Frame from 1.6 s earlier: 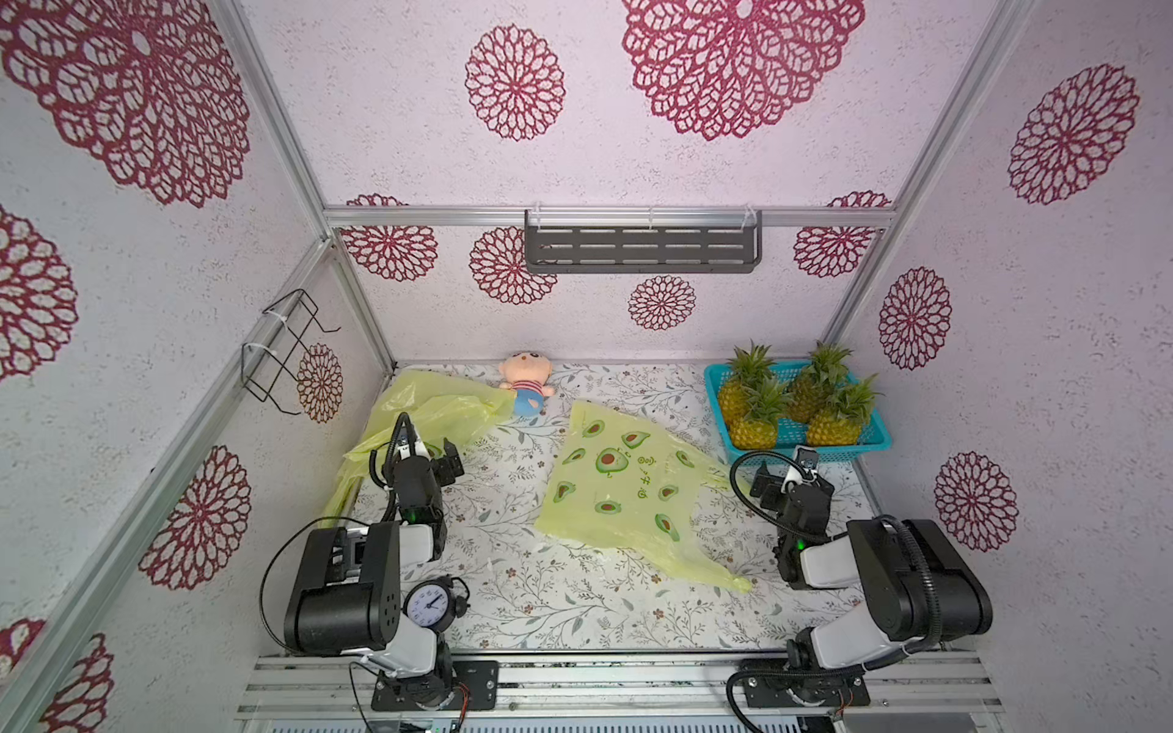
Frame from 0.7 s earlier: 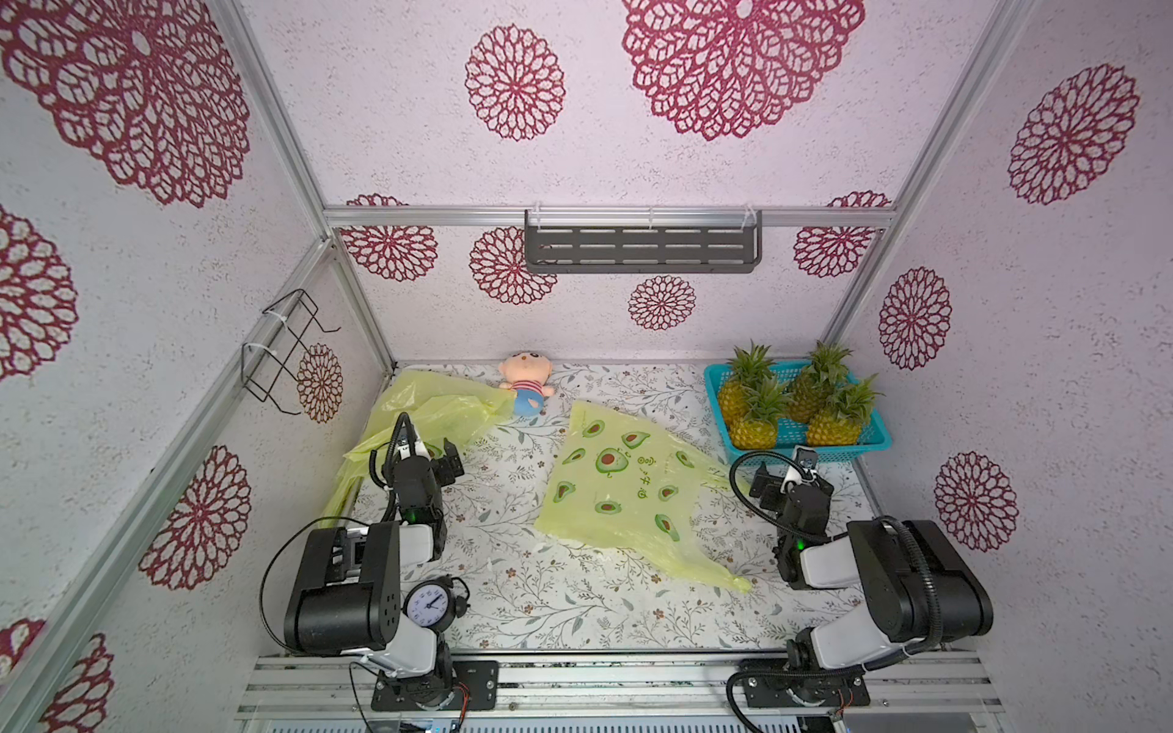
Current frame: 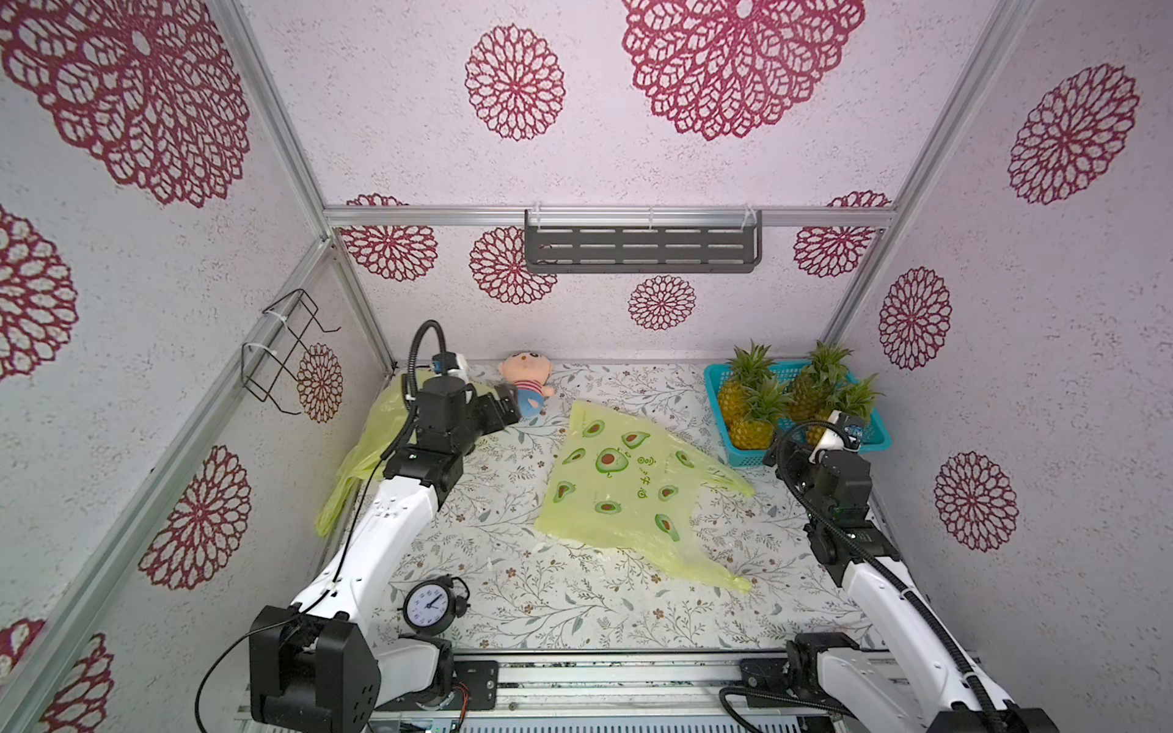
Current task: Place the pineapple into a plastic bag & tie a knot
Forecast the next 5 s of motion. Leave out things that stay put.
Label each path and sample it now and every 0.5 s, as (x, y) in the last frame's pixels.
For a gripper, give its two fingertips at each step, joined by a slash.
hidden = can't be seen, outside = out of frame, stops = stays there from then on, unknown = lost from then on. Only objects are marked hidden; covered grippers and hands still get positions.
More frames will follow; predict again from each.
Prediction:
yellow-green avocado-print plastic bag: (623, 487) (620, 487) (606, 487) (558, 494) (533, 511) (535, 507) (545, 490) (566, 485) stops
robot's left gripper: (474, 404)/(517, 390) (578, 475)/(611, 454) (561, 504)/(596, 489) (481, 500)/(523, 486) (517, 466)/(561, 459) (515, 469)/(560, 466) (536, 478)/(580, 487) (579, 466)/(622, 472) (607, 474)/(610, 474) (582, 449)/(583, 450) (572, 441)/(573, 441)
robot's right gripper: (774, 431)/(821, 449) (715, 431)/(756, 446) (698, 433)/(738, 448) (685, 438)/(724, 452) (641, 463)/(673, 463) (631, 526)/(650, 519) (628, 450)/(629, 450) (636, 443)/(637, 443) (640, 440)/(641, 441) (651, 422)/(679, 422) (670, 416)/(694, 414)

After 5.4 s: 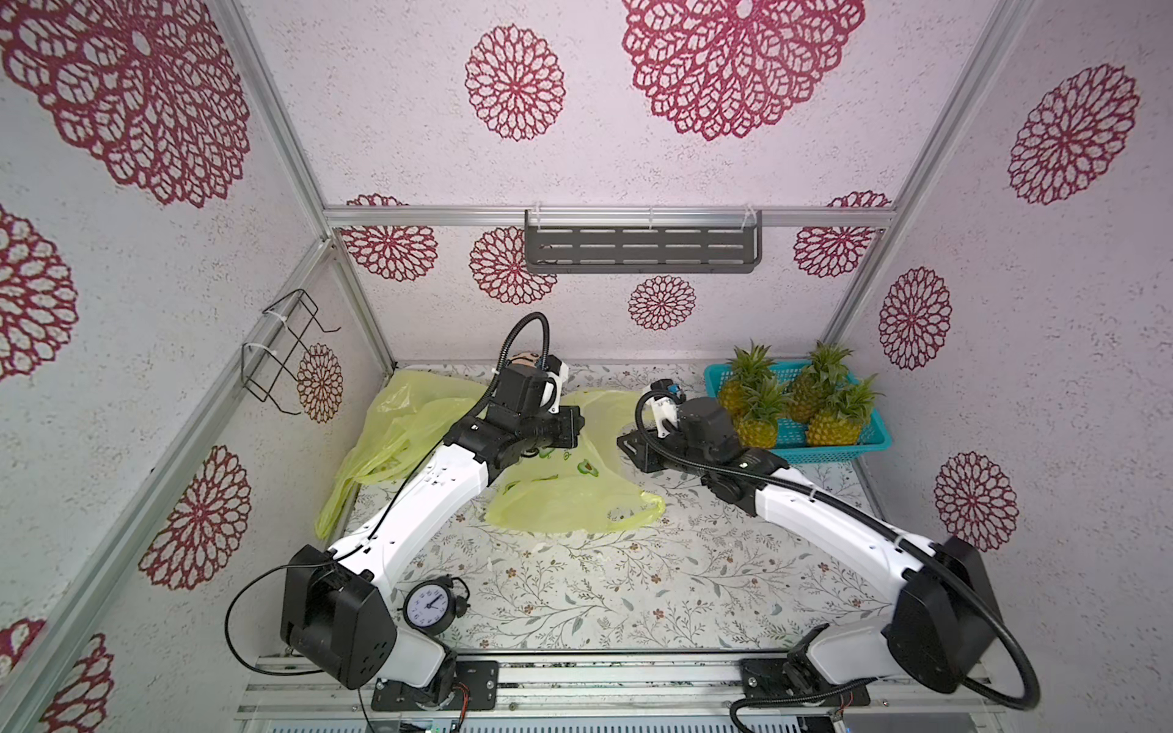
yellow-green avocado-print plastic bag: (574, 469) (581, 465) (594, 450) (589, 447) (570, 454) (528, 486) (548, 478) stops
pineapple: (755, 421) (755, 421) (755, 421) (755, 421) (755, 421) (755, 421) (755, 421) (764, 405) (711, 387) (636, 420) (620, 454)
robot's left gripper: (582, 422)/(583, 422) (564, 417)/(564, 416) (582, 421)/(583, 421) (586, 418)/(587, 418) (556, 419)/(557, 419) (544, 430)/(545, 430) (570, 429)/(571, 429) (573, 428)/(574, 428) (575, 416)/(576, 415) (582, 419)/(583, 419) (580, 428)/(581, 428)
robot's right gripper: (618, 442)/(628, 440) (625, 464)/(632, 464) (626, 421)/(652, 420) (705, 387)/(746, 393) (766, 391)/(816, 407) (757, 388)/(801, 401) (770, 394)/(778, 396) (792, 373)/(796, 374) (758, 359)/(761, 359) (680, 388)/(682, 387) (638, 424)/(640, 422)

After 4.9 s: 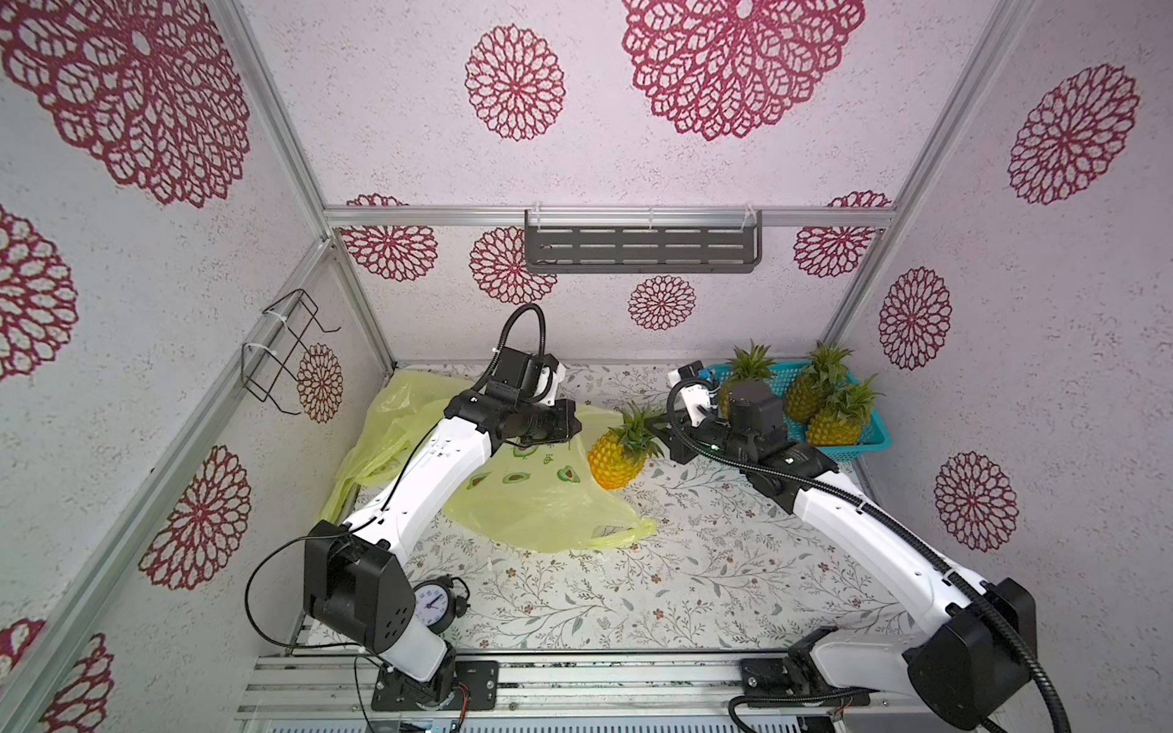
pineapple: (621, 453) (609, 460) (601, 452) (594, 444) stops
pineapple: (742, 388) (742, 388) (742, 388) (742, 388) (742, 388) (742, 388) (742, 388) (742, 388) (748, 370) (709, 411) (653, 452)
robot's right gripper: (645, 423)/(647, 422) (620, 445)/(623, 443) (616, 441)/(619, 439) (601, 429)/(616, 420) (642, 388)/(681, 381) (743, 360)/(788, 372) (743, 354)/(771, 359) (755, 355)/(758, 355) (774, 328)/(777, 329) (721, 373)/(724, 373) (676, 420)/(678, 419)

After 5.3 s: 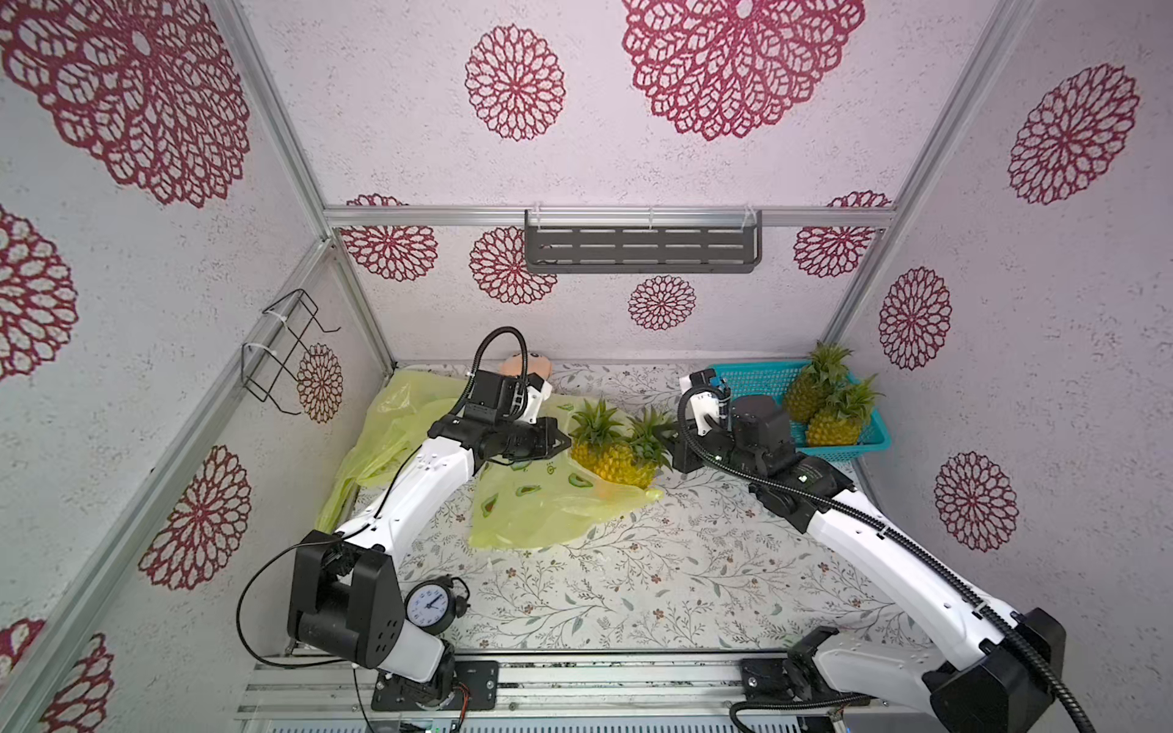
pineapple: (629, 456) (625, 454) (616, 460) (609, 460) (599, 467) (573, 476) (555, 487) (555, 491) (555, 491) (557, 491) (565, 491)
robot's left gripper: (569, 444)/(570, 444) (569, 444)/(570, 444) (569, 444)/(570, 444) (569, 443)/(570, 443) (568, 441)/(569, 441) (565, 439)/(565, 439) (527, 427)/(557, 424) (568, 446)/(613, 465) (602, 465)/(635, 484) (622, 480)/(623, 480) (618, 480)/(620, 481)
robot's right gripper: (654, 430)/(657, 429) (649, 433)/(652, 431) (638, 443)/(640, 441) (629, 441)/(631, 439) (617, 448)/(619, 446) (588, 468)/(590, 466) (584, 451)/(610, 428) (668, 424)/(705, 423) (673, 423)/(708, 428) (651, 431)/(680, 431) (619, 434)/(642, 429)

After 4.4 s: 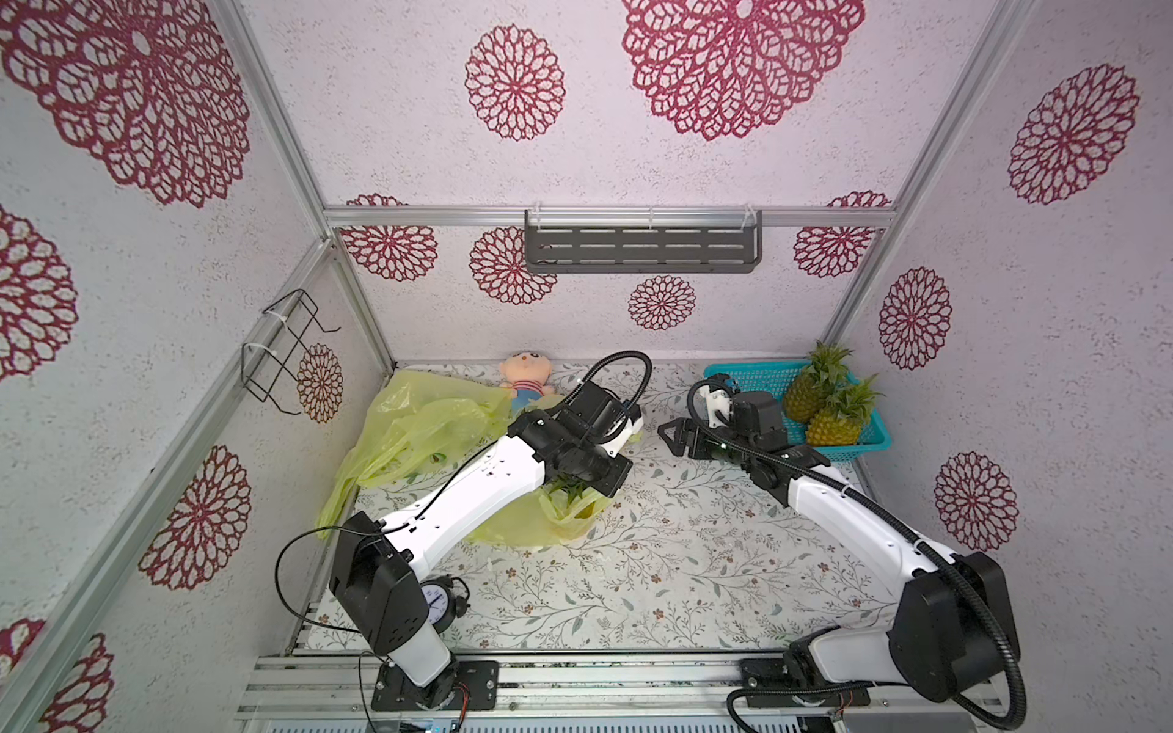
yellow-green avocado-print plastic bag: (543, 480) (562, 476) (582, 473) (601, 469) (610, 418) (600, 433) (606, 422) (598, 416) (598, 434) stops
pineapple: (592, 442) (601, 449) (609, 456) (618, 464) (624, 426) (608, 440) stops
pineapple: (555, 491) (563, 491) (571, 491) (579, 491) (579, 441) (566, 446) (571, 439) (563, 434) (561, 443) stops
robot's left gripper: (621, 479)/(624, 481) (618, 480)/(620, 480) (613, 478)/(614, 479) (558, 437)/(559, 437) (542, 319)/(543, 319) (532, 386)/(535, 387) (518, 331)/(519, 331) (514, 327)/(515, 327) (508, 395)/(531, 402) (498, 405)/(540, 425) (523, 381)/(541, 393)
robot's right gripper: (659, 430)/(690, 432) (621, 434)/(646, 428) (632, 425)/(633, 424) (679, 386)/(681, 386) (706, 315)/(708, 315) (696, 396)/(697, 396) (691, 344)/(693, 344) (684, 344)/(685, 343) (679, 387)/(680, 387) (674, 385)/(676, 385) (668, 387)/(669, 387)

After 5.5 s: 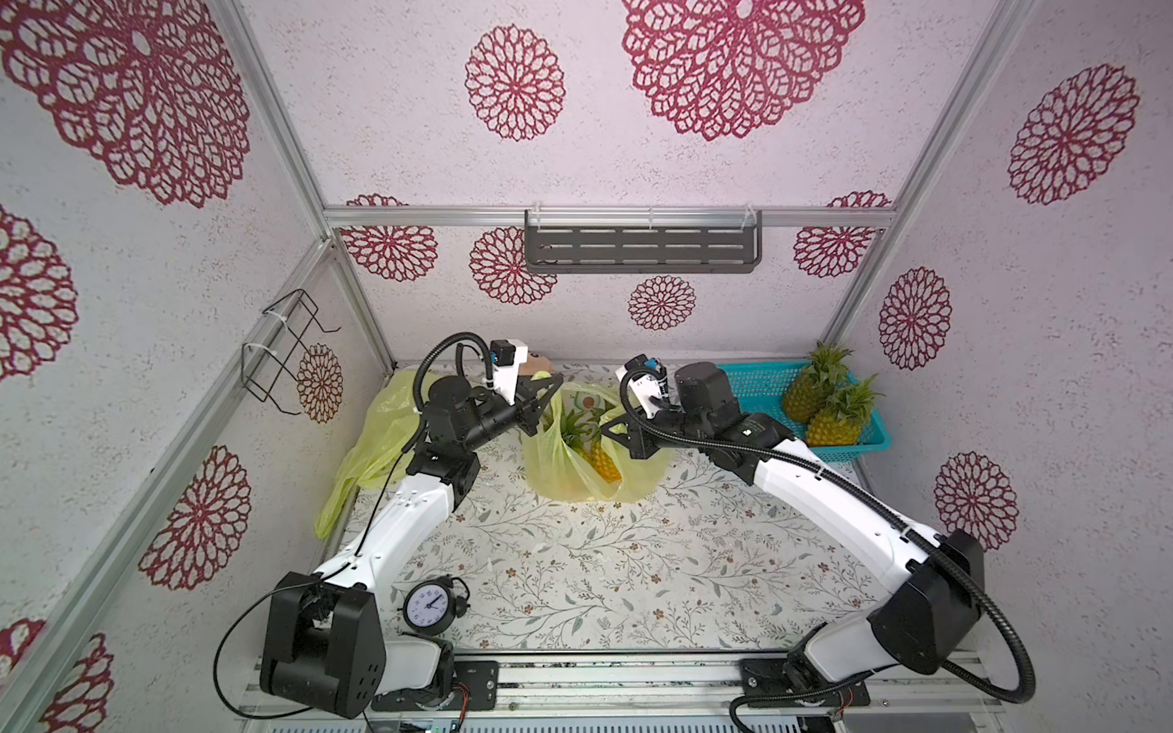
robot's left gripper: (561, 379)/(562, 380) (581, 382)/(582, 383) (597, 393)/(598, 394) (601, 397)/(601, 398) (598, 396)/(599, 399) (586, 389)/(608, 414) (606, 390)/(611, 396) (608, 400)/(609, 401) (608, 403)/(610, 405) (574, 397)/(603, 434) (617, 426)/(635, 458)
robot's right gripper: (602, 430)/(603, 429) (638, 419)/(658, 406) (630, 388)/(646, 380) (578, 389)/(587, 383) (577, 385)/(578, 384) (601, 365)/(602, 365) (605, 353)/(606, 353) (612, 373)/(631, 370) (614, 373)/(615, 373) (626, 366)/(627, 366) (626, 365)/(627, 365)

